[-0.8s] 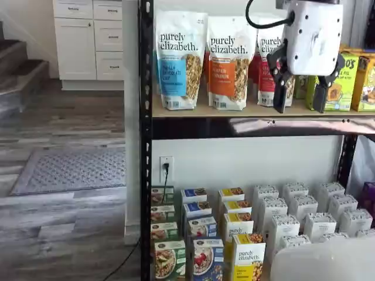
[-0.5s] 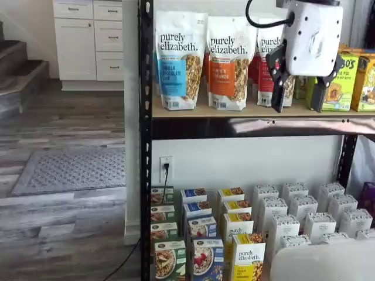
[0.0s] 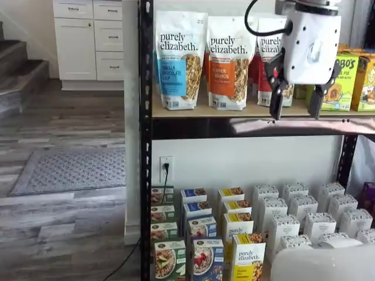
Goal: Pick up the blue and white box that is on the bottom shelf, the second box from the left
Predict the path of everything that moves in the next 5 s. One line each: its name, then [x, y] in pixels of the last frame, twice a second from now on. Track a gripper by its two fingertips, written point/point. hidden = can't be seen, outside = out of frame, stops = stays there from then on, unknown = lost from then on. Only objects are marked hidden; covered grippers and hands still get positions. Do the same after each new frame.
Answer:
robot gripper: [276, 119]/[315, 119] [270, 136]/[307, 135] [264, 155]/[301, 152] [257, 171]/[293, 169] [251, 187]/[285, 186] [244, 202]/[277, 201] [236, 214]/[269, 213] [229, 225]/[261, 223] [224, 231]/[254, 230] [218, 238]/[248, 237] [214, 245]/[244, 243]

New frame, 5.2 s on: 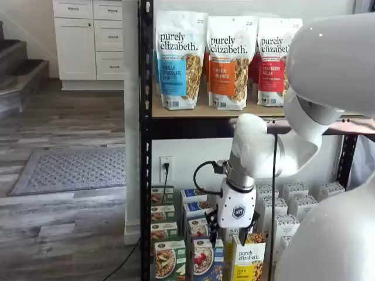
robot gripper: [213, 246]/[243, 245] [210, 254]/[240, 252] [207, 259]/[236, 258] [206, 258]/[234, 256] [205, 257]/[233, 255] [205, 255]/[232, 252] [204, 256]/[232, 253] [205, 260]/[232, 257] [205, 262]/[232, 259] [204, 261]/[230, 257] [202, 258]/[228, 254]

